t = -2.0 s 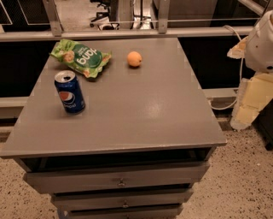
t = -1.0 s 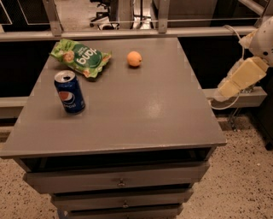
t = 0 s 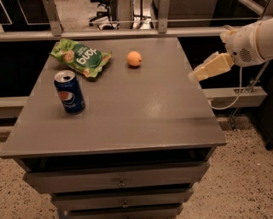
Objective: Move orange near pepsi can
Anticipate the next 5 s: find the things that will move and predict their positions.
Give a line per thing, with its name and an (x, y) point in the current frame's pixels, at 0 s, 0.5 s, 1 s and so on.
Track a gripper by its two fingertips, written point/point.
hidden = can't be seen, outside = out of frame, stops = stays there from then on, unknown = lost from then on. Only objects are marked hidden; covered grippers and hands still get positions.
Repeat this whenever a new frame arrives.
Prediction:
white gripper with yellow fingers: (190, 77)/(221, 35) (186, 78)/(216, 38) (176, 77)/(206, 43) (165, 76)/(195, 45) (156, 74)/(183, 46) (147, 73)/(172, 45) (138, 71)/(162, 44) (132, 70)/(155, 44) (127, 69)/(151, 44) (125, 66)/(141, 49) (126, 62)/(135, 51)

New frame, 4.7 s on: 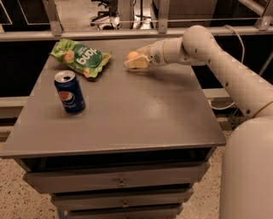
orange: (134, 59) (135, 58) (133, 59) (130, 61) (126, 64) (120, 70) (106, 83) (95, 93) (91, 98) (89, 100) (88, 101)
white gripper with yellow fingers: (125, 64)/(136, 51) (127, 62)/(134, 52) (125, 63)/(131, 52) (121, 66)/(128, 54) (118, 69)/(125, 56) (112, 75)/(118, 62) (97, 88)/(104, 74) (86, 99)/(93, 84) (82, 103)/(88, 89) (80, 105)/(86, 90) (79, 111)/(87, 89)

